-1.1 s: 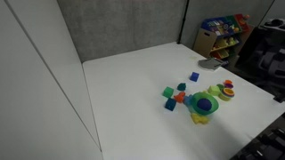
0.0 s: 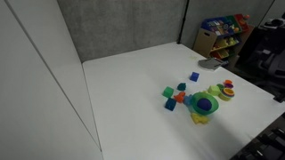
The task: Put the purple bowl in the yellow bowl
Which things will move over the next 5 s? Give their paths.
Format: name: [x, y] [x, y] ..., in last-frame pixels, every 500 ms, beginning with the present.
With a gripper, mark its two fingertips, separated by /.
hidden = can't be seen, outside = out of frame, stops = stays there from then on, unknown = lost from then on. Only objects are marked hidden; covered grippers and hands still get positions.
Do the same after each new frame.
gripper: [276, 55]/[263, 60] [256, 54]/[242, 57] [250, 56]/[235, 58] [250, 63]/[235, 64] [249, 65]/[235, 66] [254, 72]/[239, 72] [253, 78]/[238, 77] [249, 83]/[235, 82] [247, 87]/[233, 86] [241, 90]/[235, 89] [239, 86]/[237, 86]

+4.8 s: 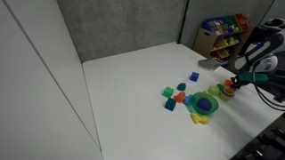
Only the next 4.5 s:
small purple bowl: [233, 88] [233, 82] [232, 83] [233, 87] [231, 89] [230, 90] stops
gripper: [239, 89]/[237, 89] [239, 83]/[237, 82] [238, 84]/[236, 84] [239, 88]/[238, 88] [237, 90]/[235, 90] [236, 91]/[234, 90] [241, 89]/[230, 88] [245, 81]/[230, 81] [255, 64]/[239, 67] [278, 48]/[259, 52]

